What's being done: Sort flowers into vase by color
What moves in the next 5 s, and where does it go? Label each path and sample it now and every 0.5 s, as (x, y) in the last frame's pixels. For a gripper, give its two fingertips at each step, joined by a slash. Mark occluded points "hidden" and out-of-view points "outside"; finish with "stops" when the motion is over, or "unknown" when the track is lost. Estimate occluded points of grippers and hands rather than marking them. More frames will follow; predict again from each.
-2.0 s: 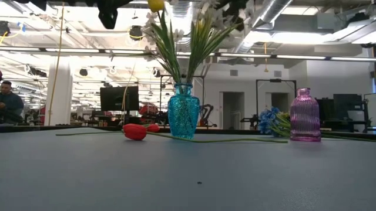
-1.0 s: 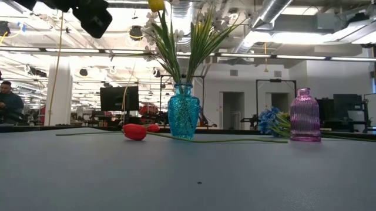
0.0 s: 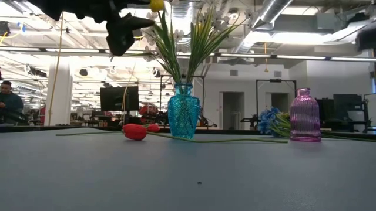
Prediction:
blue flower bunch: hidden hidden hidden hidden (302, 9) (294, 18) (291, 28) (292, 35) (293, 54) (294, 67) (294, 67)
robot's left gripper: (153, 21)/(150, 3) (165, 18)/outside (165, 13)/outside (165, 15)/outside (164, 19)/outside (164, 20)/outside (163, 22)/(161, 1) (162, 22)/(161, 0) (158, 29)/(156, 8) (127, 77)/(126, 61) (115, 98)/(118, 91)
robot's right gripper: outside outside outside outside outside (294, 24)/(295, 24) (292, 40)/(292, 40) (292, 51)/(293, 52) (297, 55)/(300, 58) (319, 42)/(318, 56) (341, 13)/(336, 34)

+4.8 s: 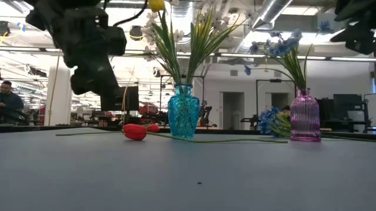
red tulip with leaves: (116, 131) (116, 131) (117, 123) (118, 116) (115, 100) (103, 59) hidden hidden hidden hidden hidden
robot's left gripper: (114, 99)/(117, 89) (103, 110)/(108, 108) (101, 129)/(106, 129) (101, 135)/(101, 135) (98, 102)/(98, 102) (98, 52)/(98, 52) outside outside outside outside outside
robot's right gripper: (337, 23)/(333, 43) (335, 13)/(331, 32) outside/(325, 15) outside/(337, 3) outside outside outside outside outside outside outside

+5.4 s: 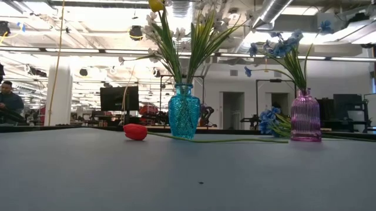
blue flower bunch: (294, 67) (294, 67) (294, 67) (294, 68) (296, 68) (299, 66) (299, 67) (300, 67) (301, 66) stops
red tulip with leaves: hidden hidden hidden (303, 27) (304, 33) (306, 37) (305, 46) (303, 49) (302, 52) (299, 68) (299, 69)
robot's right gripper: outside outside (301, 15)/(301, 16) (294, 34)/(295, 35) (299, 45)/(300, 46) (299, 44)/(299, 44) (300, 53)/(301, 54) (297, 62)/(297, 62) (299, 51)/(303, 56) (310, 32)/(314, 39) outside

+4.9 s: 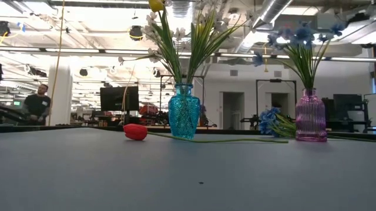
robot's left gripper: outside (168, 8)/outside (166, 39)/(163, 25) (168, 37)/(166, 22) (166, 33)/(163, 16) (164, 37)/(160, 20) (156, 40)/(152, 24) (164, 40)/(161, 24) (166, 39)/(163, 22) (162, 38)/(160, 20) (159, 34)/(156, 15)
robot's right gripper: outside outside outside (362, 37)/(367, 44) (356, 54)/(365, 57) (341, 58)/(349, 59) (322, 67)/(329, 68) (312, 67)/(319, 69) (312, 100)/(320, 102) (322, 126)/(331, 128) (311, 125)/(320, 128)

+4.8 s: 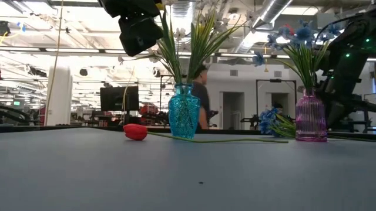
blue flower bunch: (295, 126) (295, 126) (295, 126) (295, 127) (294, 127) (290, 126) (289, 113) (295, 38) (299, 35) (303, 31) (307, 28)
robot's left gripper: (160, 35)/(157, 16) (159, 34)/(156, 14) (156, 32)/(153, 11) (155, 34)/(151, 14) (149, 39)/(145, 20) (148, 39)/(144, 20) (146, 38)/(142, 19) (148, 39)/(144, 19) (152, 36)/(149, 16) (153, 33)/(151, 12) (153, 33)/(151, 12)
robot's right gripper: (316, 125)/(324, 128) (298, 126)/(306, 129) (287, 116)/(300, 122) (285, 123)/(299, 128) (285, 134)/(295, 137) (287, 129)/(289, 130) (282, 115)/(284, 116) (285, 49)/(286, 49) (318, 21)/(319, 21) (309, 33)/(309, 34) (305, 32)/(305, 32)

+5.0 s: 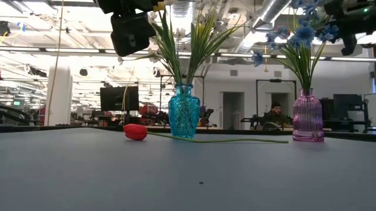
blue flower bunch: (301, 64) (305, 64) (309, 63) (309, 63) (307, 63) (309, 63) (310, 63) (309, 63) stops
red tulip with leaves: (297, 69) (296, 65) (296, 61) (294, 60) (290, 61) (290, 60) (294, 59) (290, 60) (287, 61) stops
blue flower bunch: (307, 28) (308, 34) (308, 40) (308, 43) (306, 44) (306, 46) (307, 48) (307, 46) (307, 50) (306, 55) (305, 56)
robot's right gripper: (305, 32)/(305, 32) (301, 37)/(302, 38) (300, 43)/(300, 44) (301, 38)/(302, 39) (298, 36)/(299, 37) (297, 40)/(297, 41) (297, 46)/(297, 47) (296, 44)/(297, 46) (304, 41)/(306, 49) (306, 36)/(310, 48) (314, 38)/(318, 48)

